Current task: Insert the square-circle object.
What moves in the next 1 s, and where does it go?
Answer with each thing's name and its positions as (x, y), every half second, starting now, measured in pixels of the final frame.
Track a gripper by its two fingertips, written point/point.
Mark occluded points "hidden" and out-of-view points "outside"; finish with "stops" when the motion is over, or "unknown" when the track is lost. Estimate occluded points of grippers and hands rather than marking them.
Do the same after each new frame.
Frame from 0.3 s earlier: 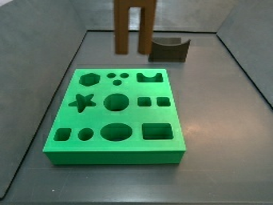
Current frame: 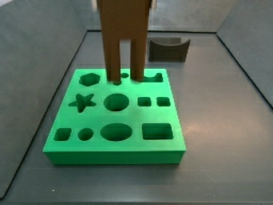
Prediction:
brown two-pronged peg: (125, 30) (103, 70) (61, 88)
robot gripper: (96, 11)/(153, 10) (75, 65)/(131, 64) (32, 86)/(93, 84)

